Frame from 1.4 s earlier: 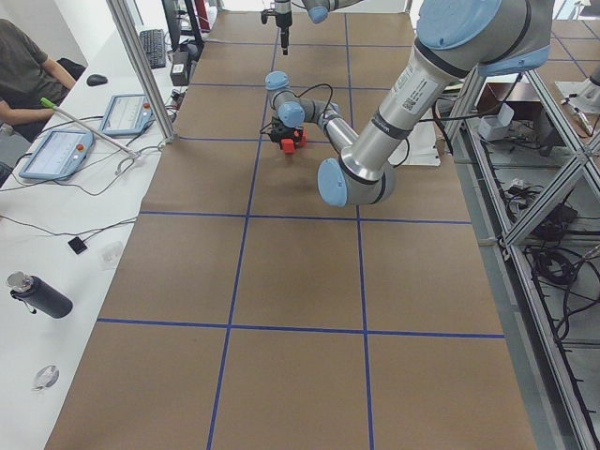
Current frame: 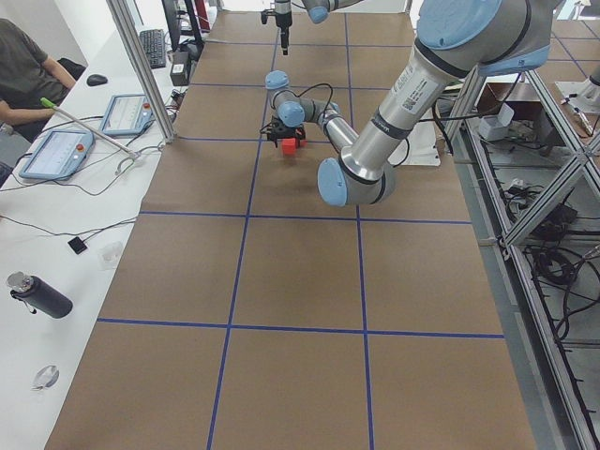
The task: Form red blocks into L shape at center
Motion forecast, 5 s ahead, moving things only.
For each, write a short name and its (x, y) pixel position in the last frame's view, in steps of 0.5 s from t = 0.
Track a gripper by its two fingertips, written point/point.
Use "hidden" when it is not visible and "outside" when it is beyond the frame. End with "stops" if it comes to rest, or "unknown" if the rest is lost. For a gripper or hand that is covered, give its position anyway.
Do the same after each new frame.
robot's left gripper: (299, 146)/(278, 147) (299, 146)/(278, 146) (302, 149)/(281, 149) (307, 152)/(286, 153) (308, 151)/(288, 151) (311, 150)/(291, 151) (313, 152)/(292, 153) (320, 162)/(299, 161) (328, 175)/(307, 167) (314, 200)/(297, 185) (291, 240)/(281, 218)
robot's right gripper: (286, 56)/(287, 48) (286, 56)/(287, 48) (286, 56)/(287, 48) (286, 56)/(287, 48) (286, 56)/(287, 48) (286, 56)/(288, 48) (287, 57)/(288, 48) (286, 57)/(288, 48) (286, 55)/(287, 47) (281, 42)/(283, 35) (282, 25)/(283, 18)

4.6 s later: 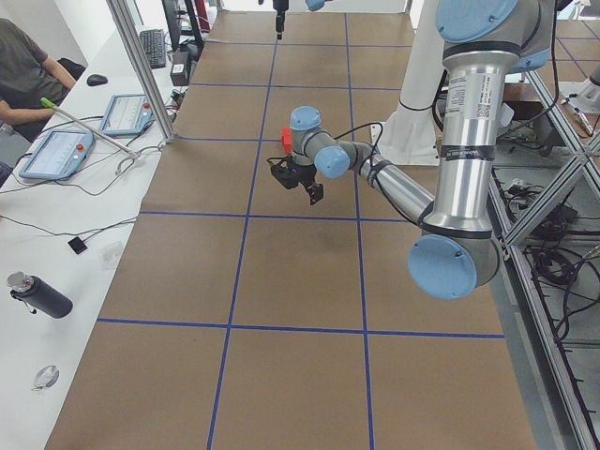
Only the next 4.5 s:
robot's left gripper: (312, 205)/(296, 189) (288, 245)/(279, 222) (269, 274)/(269, 246) (262, 276)/(264, 247) (258, 293)/(261, 262) (257, 307)/(260, 274) (259, 306)/(260, 274) (258, 302)/(260, 270) (260, 297)/(263, 264) (264, 297)/(266, 264)
robot's right gripper: (280, 41)/(282, 33) (283, 23)/(284, 16) (293, 15)/(293, 8) (288, 12)/(288, 5) (285, 11)/(285, 3) (287, 10)/(287, 2) (294, 12)/(294, 5) stops

